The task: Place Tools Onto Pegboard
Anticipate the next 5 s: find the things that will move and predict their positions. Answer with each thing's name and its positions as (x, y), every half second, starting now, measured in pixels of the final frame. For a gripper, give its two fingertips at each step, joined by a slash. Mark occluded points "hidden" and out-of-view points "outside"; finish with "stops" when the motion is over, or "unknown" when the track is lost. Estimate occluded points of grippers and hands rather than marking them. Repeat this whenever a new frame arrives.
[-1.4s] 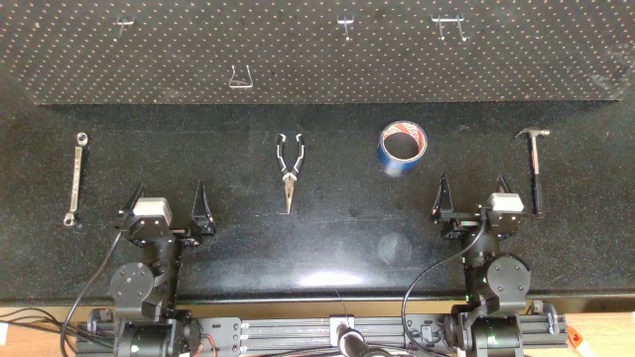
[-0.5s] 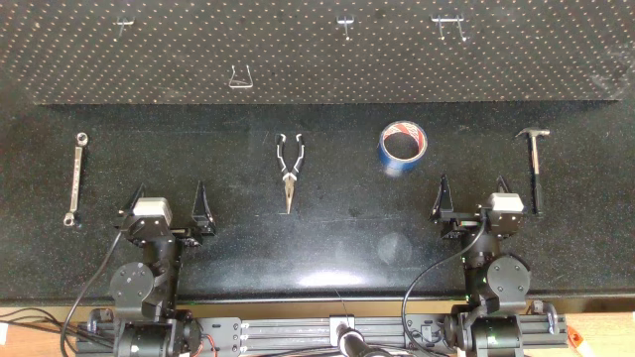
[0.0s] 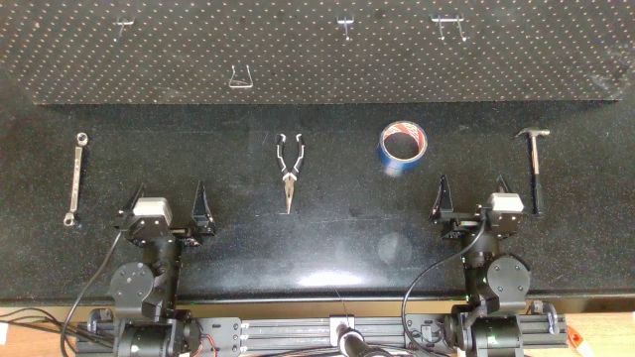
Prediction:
robot's left gripper: (150, 179)/(204, 179) (150, 179)/(204, 179) (150, 179)/(204, 179) (151, 179)/(205, 179) (114, 137)/(174, 129) (76, 166)/(142, 157) (4, 230)/(69, 214) outside/(57, 200) (23, 194)/(72, 189) (51, 178)/(97, 180) (50, 176)/(95, 175)

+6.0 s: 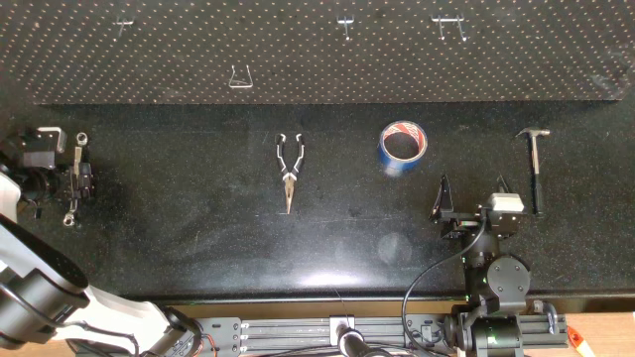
silver ring wrench: (76, 179) (76, 179) (76, 179) (75, 179) (75, 179) (74, 179) (74, 180) (75, 182) (71, 181) (29, 129) (98, 107)
robot's left gripper: (54, 170)/(99, 169) (61, 172)/(98, 171) (72, 172)/(86, 171) (76, 173)/(83, 172) (76, 173)/(83, 172) (79, 173)/(81, 172) (79, 173)/(81, 172) (79, 173)/(81, 172) (75, 173)/(77, 173) (39, 120)/(41, 120) (103, 99)/(105, 100)

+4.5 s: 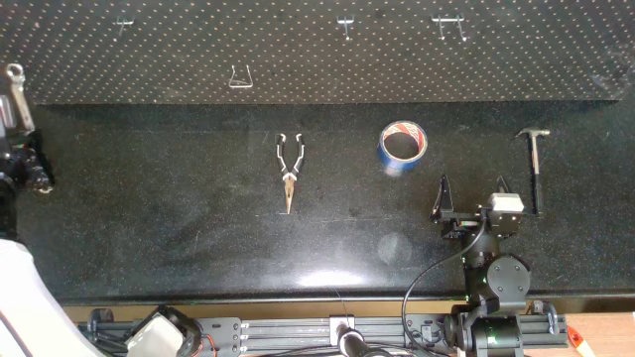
silver ring wrench: (29, 129) (98, 107) (121, 102) (124, 97) (125, 92) (120, 89) (118, 87) (124, 87) (131, 87) (129, 89) (125, 92)
robot's left gripper: (39, 120)/(41, 120) (103, 99)/(105, 100) (133, 94)/(135, 95) (132, 89)/(134, 89) (133, 84)/(135, 84) (129, 80)/(131, 81) (127, 80)/(129, 80) (138, 80)/(140, 80) (141, 83)/(143, 83) (143, 93)/(145, 93) (127, 87)/(129, 87)

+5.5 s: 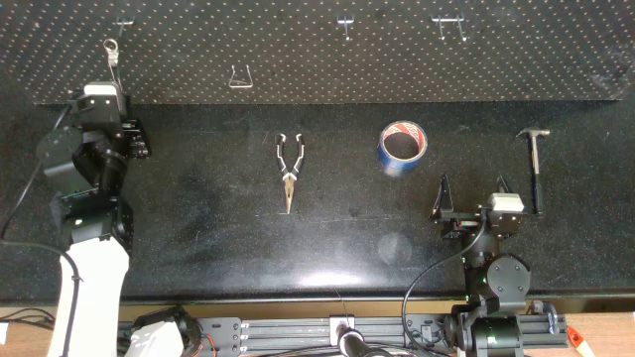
silver ring wrench: (121, 95) (129, 94) (124, 93) (122, 93) (123, 91) (125, 89) (126, 84) (129, 76) (137, 66) (143, 59) (143, 59)
robot's left gripper: (131, 89)/(133, 89) (140, 89)/(141, 89) (132, 87)/(134, 88) (131, 87)/(133, 88) (131, 86)/(133, 86) (132, 83)/(134, 83) (135, 81)/(137, 82) (134, 77)/(140, 77) (109, 86)/(164, 86) (107, 99)/(167, 103) (98, 113)/(162, 117)

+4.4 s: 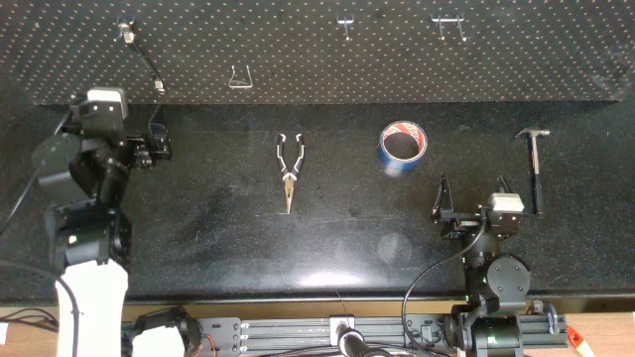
robot's left gripper: (109, 94)/(167, 98) (99, 113)/(163, 117) (101, 111)/(166, 117) (187, 117)/(245, 143) (235, 166)/(285, 171) (259, 172)/(307, 165) (261, 166)/(308, 158) (268, 144)/(317, 142) (277, 150)/(323, 149) (282, 155)/(327, 151) (277, 161)/(322, 157)

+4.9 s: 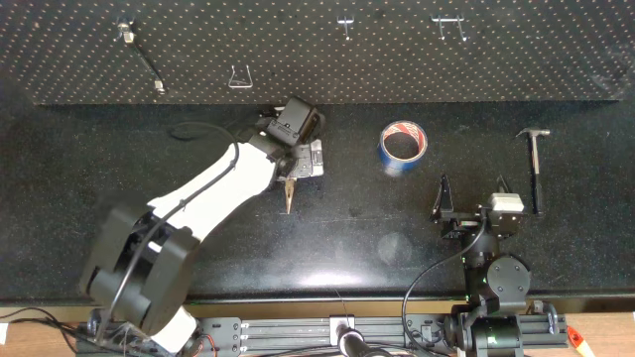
robot's left gripper: (277, 160)/(322, 155) (276, 155)/(321, 154) (278, 148)/(323, 147) (276, 148)/(321, 146) (278, 148)/(322, 147) (278, 148)/(322, 147) (279, 148)/(321, 147) (282, 148)/(318, 148) (283, 149)/(316, 149) (289, 146)/(314, 145) (290, 145)/(315, 145)

